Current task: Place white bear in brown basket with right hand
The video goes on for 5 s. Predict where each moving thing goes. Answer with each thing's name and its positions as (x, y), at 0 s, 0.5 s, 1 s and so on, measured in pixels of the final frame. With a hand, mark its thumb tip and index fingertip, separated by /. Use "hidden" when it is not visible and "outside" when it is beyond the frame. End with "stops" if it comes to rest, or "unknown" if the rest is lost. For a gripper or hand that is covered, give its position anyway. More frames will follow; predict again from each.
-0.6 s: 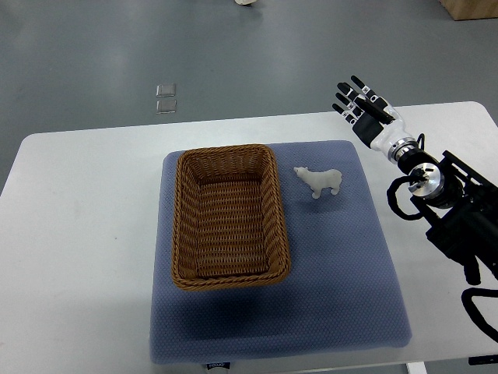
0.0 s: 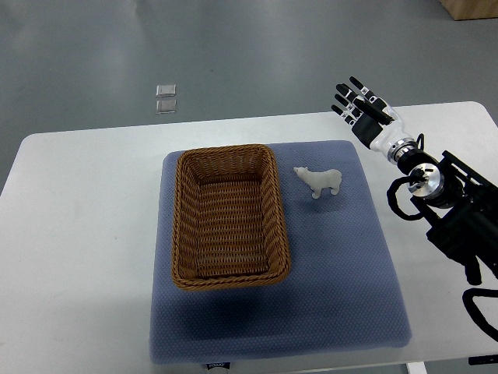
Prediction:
white toy bear: (318, 182) (318, 182) (318, 182) (318, 182) (318, 182) (318, 184) (315, 179) (300, 146) (274, 126) (211, 163) (201, 200)
right robot hand: (358, 102)/(352, 79) (350, 124)/(336, 96) (342, 147)/(320, 112) (335, 169)/(304, 129) (330, 192)/(303, 151) (326, 194)/(308, 163) (320, 189)/(308, 165) (307, 157)/(294, 131) (283, 138)/(268, 110) (220, 175)/(205, 149) (208, 210)/(194, 186)

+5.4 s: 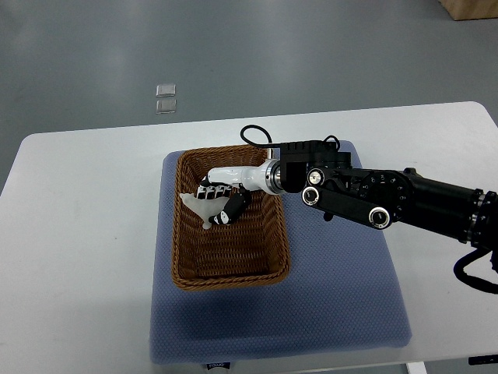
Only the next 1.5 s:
right robot hand: (213, 221)/(200, 196) (225, 223)/(198, 185) (244, 155)/(220, 111) (258, 92)/(259, 46)

